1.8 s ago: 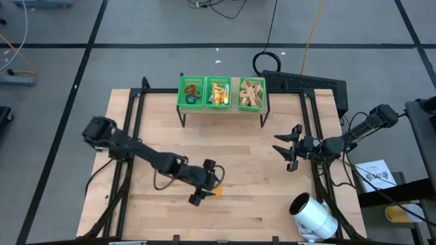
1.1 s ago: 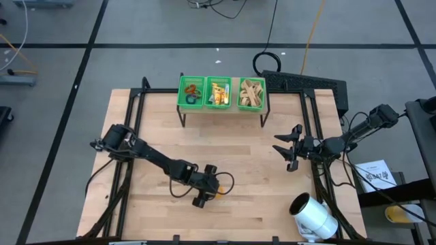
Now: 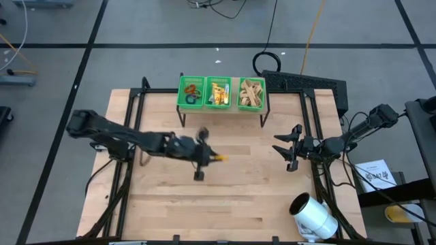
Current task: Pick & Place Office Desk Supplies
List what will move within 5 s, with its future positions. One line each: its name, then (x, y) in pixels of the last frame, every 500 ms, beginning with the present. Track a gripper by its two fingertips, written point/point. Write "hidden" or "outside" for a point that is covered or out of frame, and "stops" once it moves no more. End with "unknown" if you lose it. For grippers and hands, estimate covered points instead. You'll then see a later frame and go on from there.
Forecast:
yellow hair tie: (220, 158) (202, 103) (195, 86) hidden (187, 101) stops
robot's left gripper: (223, 159)/(223, 160) (205, 102)/(206, 104) (193, 82)/(194, 83) (193, 82)/(199, 85) (187, 93)/(191, 102) (162, 114)/(163, 126) (169, 130)/(167, 142) (171, 132)/(172, 144) stops
robot's right gripper: (273, 145)/(274, 136) (273, 145)/(274, 136) (273, 145)/(274, 136) (273, 145)/(274, 136) (273, 145)/(274, 136) (273, 145)/(274, 136) (277, 142)/(280, 133) (275, 153)/(276, 145) stops

